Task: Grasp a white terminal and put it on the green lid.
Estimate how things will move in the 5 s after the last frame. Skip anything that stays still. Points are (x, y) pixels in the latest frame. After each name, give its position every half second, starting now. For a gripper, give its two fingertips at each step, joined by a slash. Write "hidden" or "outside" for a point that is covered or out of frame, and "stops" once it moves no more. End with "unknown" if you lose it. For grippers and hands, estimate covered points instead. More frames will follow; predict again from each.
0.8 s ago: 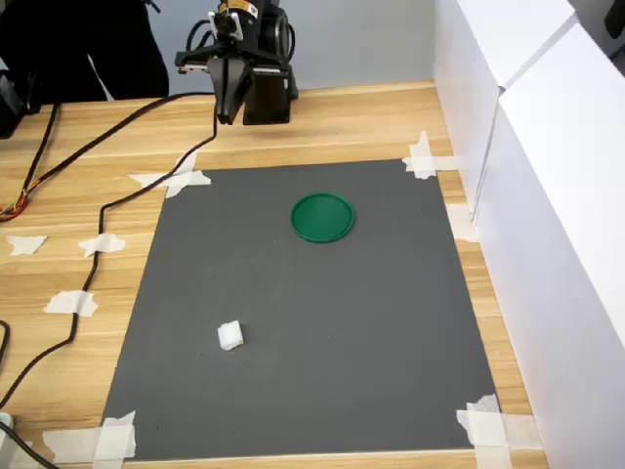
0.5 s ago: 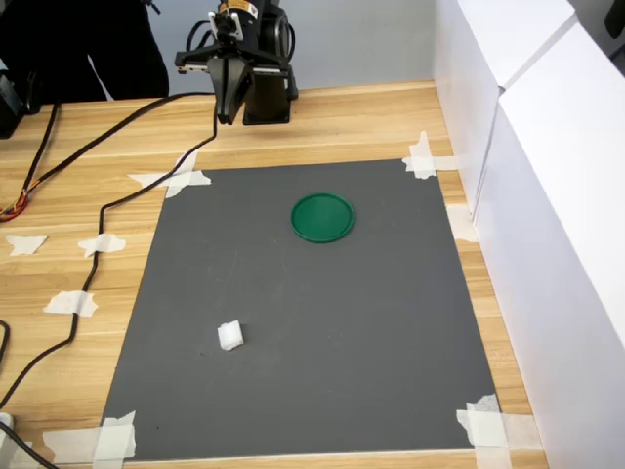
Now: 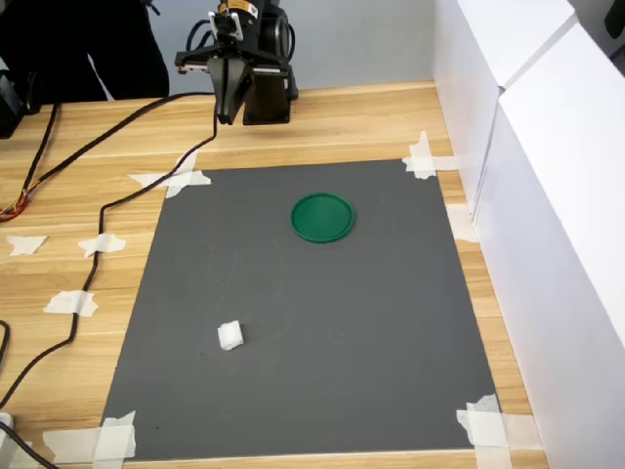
gripper: (228, 120)/(228, 120) (228, 120)/(228, 120) (228, 120)/(228, 120) (227, 122)/(227, 122) (222, 132)/(222, 132) (213, 174)/(207, 175) (226, 247)/(164, 263) (253, 306)/(197, 329) (257, 312)/(202, 334) (258, 316)/(205, 338) (251, 318)/(206, 337)

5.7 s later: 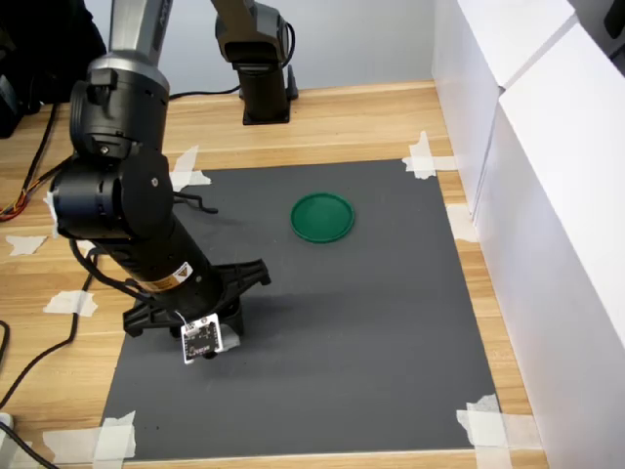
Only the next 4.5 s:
white terminal: (228, 336) (221, 310) (234, 235) (313, 155) (318, 184) (318, 204) (317, 211) stops
gripper: (239, 325)/(215, 334) (236, 313)/(211, 323) (245, 228)/(220, 240) (316, 148)/(297, 163) (323, 176)/(305, 189) (328, 187)/(302, 205) (310, 178)/(286, 190) (201, 118)/(201, 118) (206, 103)/(206, 103) (216, 104)/(216, 104)

